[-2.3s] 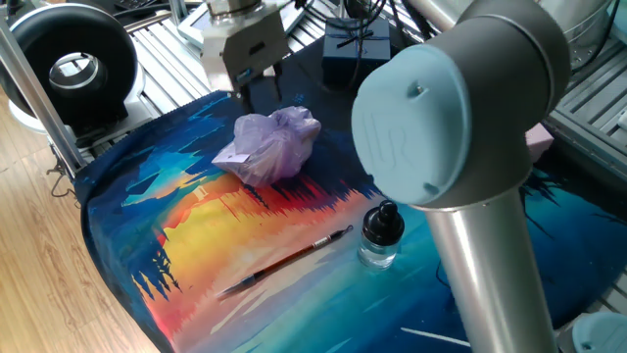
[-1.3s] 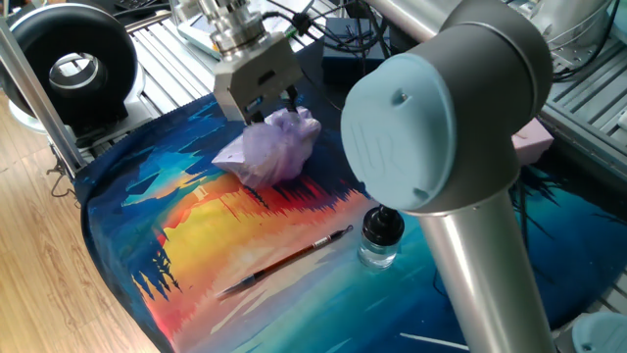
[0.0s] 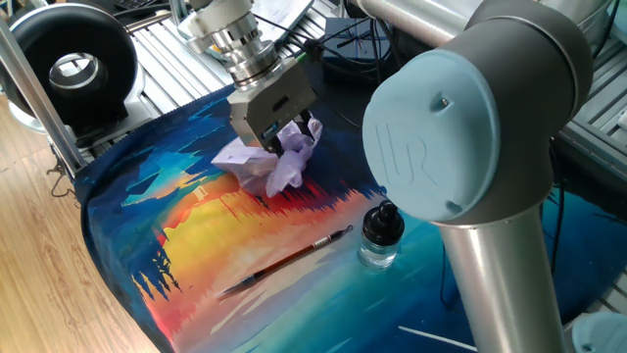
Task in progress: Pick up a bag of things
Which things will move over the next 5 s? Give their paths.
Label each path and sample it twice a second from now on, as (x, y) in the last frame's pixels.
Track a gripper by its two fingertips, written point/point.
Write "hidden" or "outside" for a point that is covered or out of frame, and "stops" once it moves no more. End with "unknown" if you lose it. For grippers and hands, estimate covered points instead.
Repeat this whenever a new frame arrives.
purple plastic bag: (273, 153) (275, 154) (276, 155) (279, 156) (282, 156) (288, 158) (294, 160) (298, 158) (301, 152) (306, 145) (312, 140)
gripper: (295, 162)/(310, 148) (303, 160)/(311, 152) (305, 160)/(311, 153) (306, 160)/(308, 158) (312, 160)/(315, 157) (319, 158)/(321, 155) (322, 147)/(325, 144) (323, 136)/(326, 133) (328, 124)/(331, 121) (337, 115)/(340, 113) (347, 109)/(350, 106)

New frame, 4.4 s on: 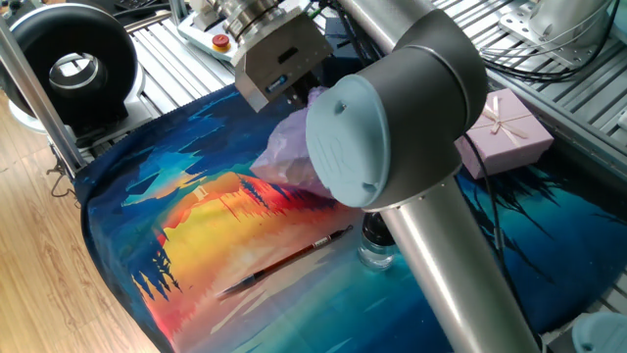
purple plastic bag: (305, 146) (311, 141) (315, 137) (317, 133) (318, 131) (318, 127) (328, 107) (328, 108) (333, 107) (338, 104) (339, 106)
gripper: (336, 116)/(339, 113) (346, 109)/(349, 107) (356, 96)/(360, 93) (357, 95)/(360, 93) (357, 95)/(360, 93) (358, 92)/(361, 89) (364, 76)/(367, 74) (365, 76)/(368, 74) (372, 72)/(375, 70) (375, 71)/(378, 69) (377, 71)/(379, 69)

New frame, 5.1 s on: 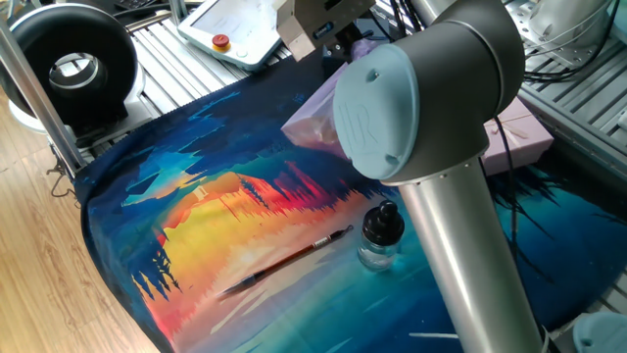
gripper: (377, 71)/(380, 69) (377, 72)/(380, 69) (378, 71)/(381, 69) (382, 69)/(385, 67) (383, 69)/(386, 66) (380, 71)/(382, 68) (373, 74)/(376, 72) (372, 74)/(375, 72) (371, 74)/(373, 71) (368, 75)/(370, 73) (364, 77)/(367, 75)

